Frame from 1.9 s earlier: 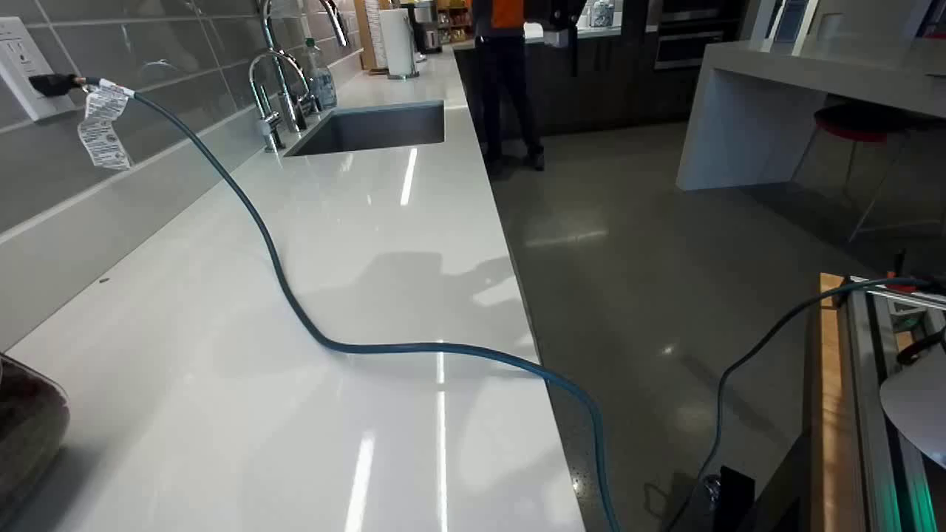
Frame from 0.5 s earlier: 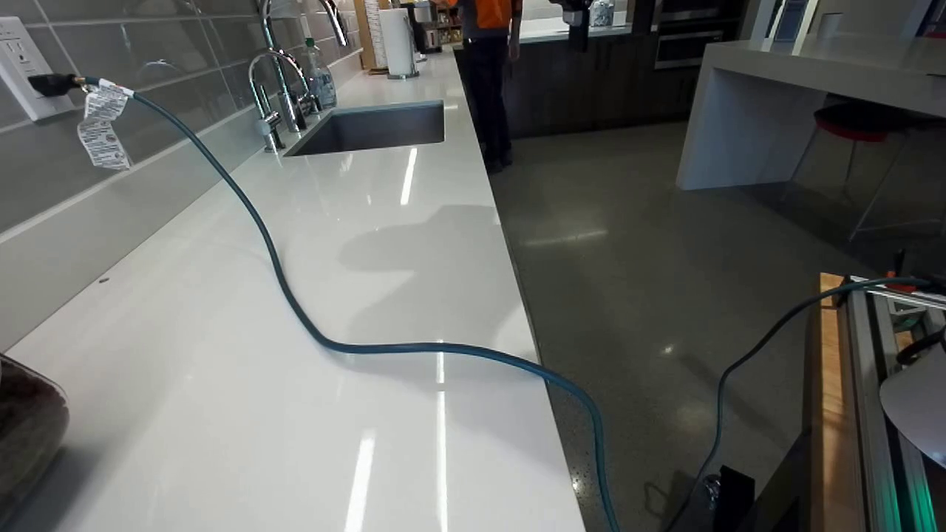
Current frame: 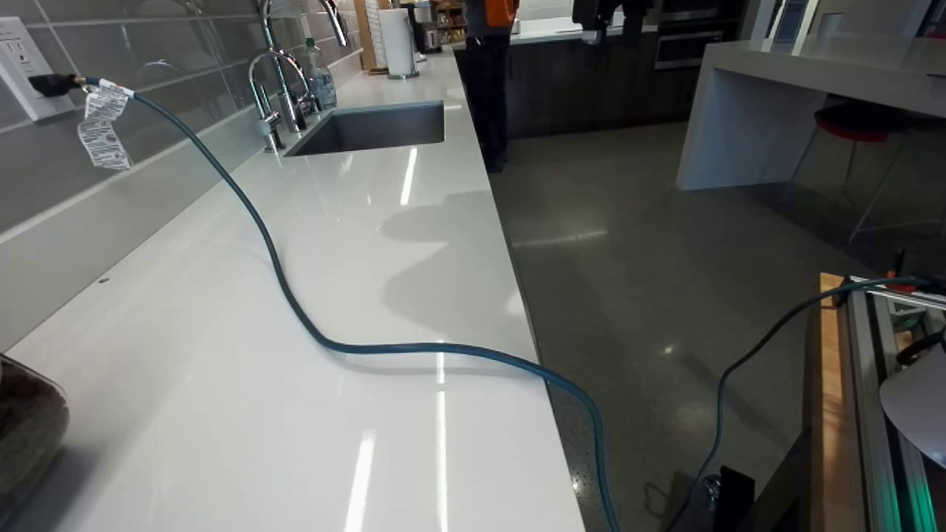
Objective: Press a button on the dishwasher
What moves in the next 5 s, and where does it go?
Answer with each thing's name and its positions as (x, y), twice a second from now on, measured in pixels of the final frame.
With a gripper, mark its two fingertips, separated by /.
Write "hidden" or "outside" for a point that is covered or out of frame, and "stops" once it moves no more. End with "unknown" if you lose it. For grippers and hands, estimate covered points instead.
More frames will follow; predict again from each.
gripper: (627, 52)/(595, 67) (614, 62)/(600, 80) (613, 61)/(599, 79) (616, 93)/(613, 112) (604, 127)/(617, 148) (596, 143)/(612, 166) (595, 152)/(611, 174) (581, 173)/(597, 193) (572, 198)/(589, 217) (562, 213)/(578, 233) (553, 232)/(562, 245)

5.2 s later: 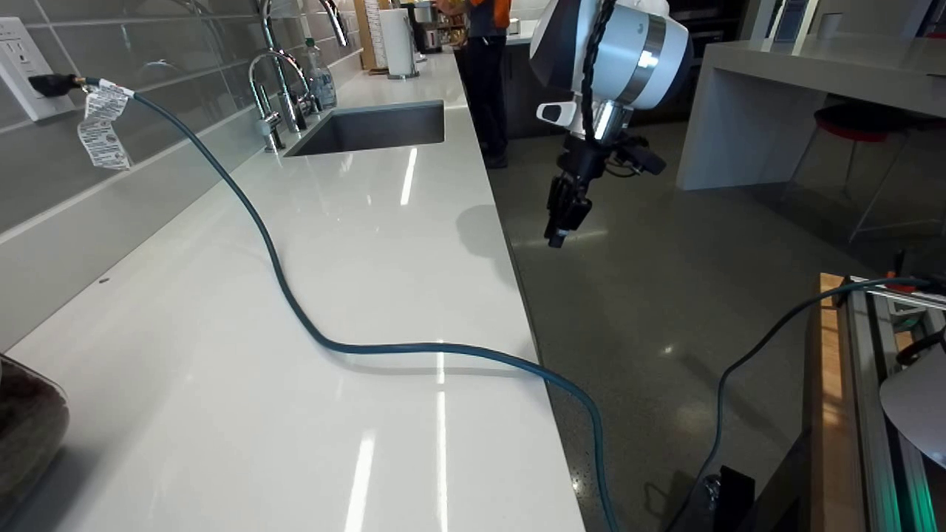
gripper: (550, 238)/(555, 246) (545, 247)/(545, 248) (538, 253)/(538, 253) (531, 254)/(531, 254) (524, 254)/(524, 254) stops

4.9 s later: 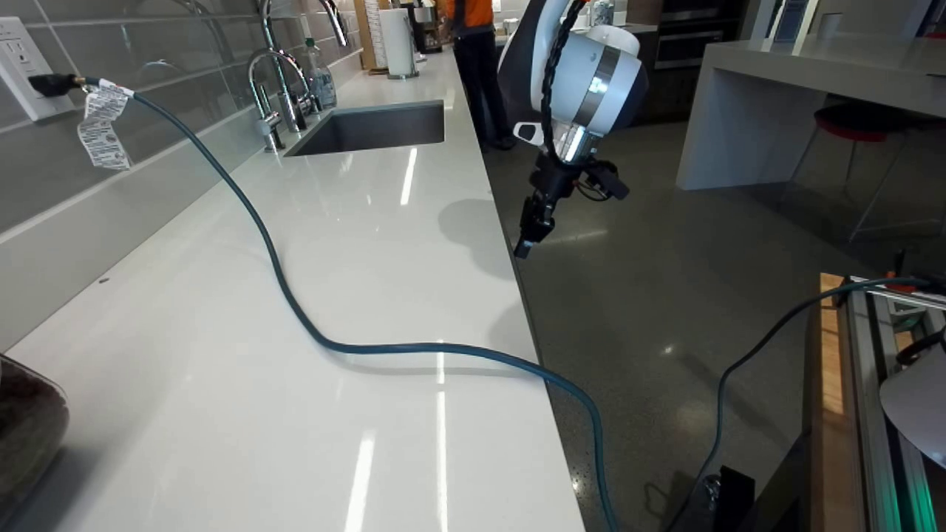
gripper: (520, 256)/(520, 256) (523, 256)/(523, 256) (533, 252)/(533, 253) (542, 242)/(548, 254) (551, 228)/(561, 248) (559, 218)/(570, 239) (565, 205)/(577, 225) (566, 190)/(579, 210) (566, 178)/(581, 198) (564, 165)/(579, 185) (561, 152)/(576, 173)

